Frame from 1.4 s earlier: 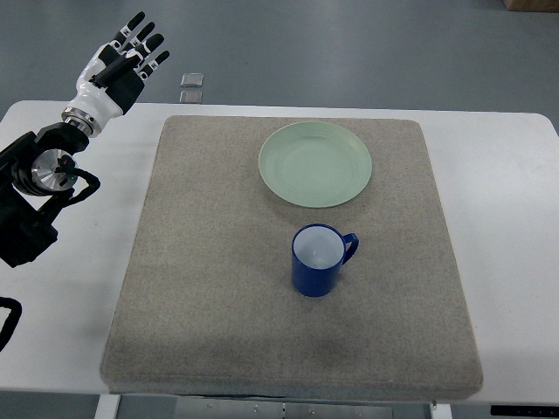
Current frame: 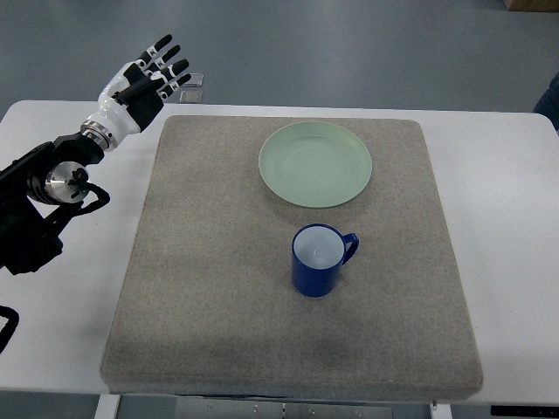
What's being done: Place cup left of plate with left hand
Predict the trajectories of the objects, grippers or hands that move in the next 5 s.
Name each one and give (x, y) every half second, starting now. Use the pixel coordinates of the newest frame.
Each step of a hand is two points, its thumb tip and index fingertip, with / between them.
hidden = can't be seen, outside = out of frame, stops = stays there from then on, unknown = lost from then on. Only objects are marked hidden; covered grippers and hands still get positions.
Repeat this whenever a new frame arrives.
blue mug with white interior: (320, 259) (320, 259) (320, 259) (320, 259) (320, 259) (320, 259) (320, 259) (320, 259) (320, 258) (316, 243) (297, 182)
black and white robot hand: (187, 63)/(170, 37) (203, 139)/(211, 94) (223, 207)/(251, 147) (254, 243)/(288, 181) (279, 263)/(317, 201) (297, 278)/(334, 217) (311, 284)/(347, 222) (314, 285)/(350, 224) (319, 281)/(349, 231) (320, 260)/(331, 217) (308, 196)/(306, 155)

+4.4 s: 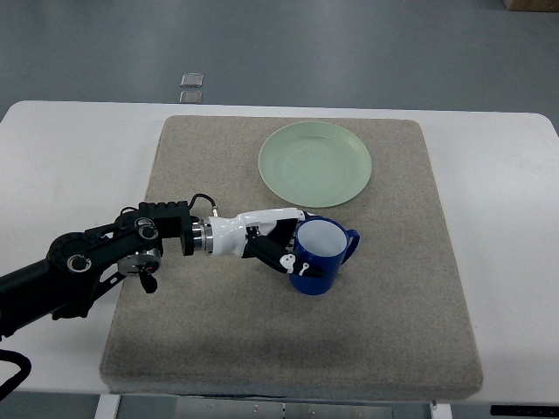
blue mug with white interior: (320, 255) (301, 195) (265, 148) (217, 130) (195, 132) (189, 140) (196, 137) (205, 135) stops
black and white robot hand: (322, 273)/(336, 230) (311, 209)/(311, 167) (280, 158)/(269, 119) (234, 137)/(216, 102) (213, 138)/(194, 104) (208, 148)/(189, 109) (213, 148)/(196, 96) (214, 155)/(198, 98) (209, 164)/(192, 107) (202, 161)/(187, 106) (192, 171)/(179, 117)

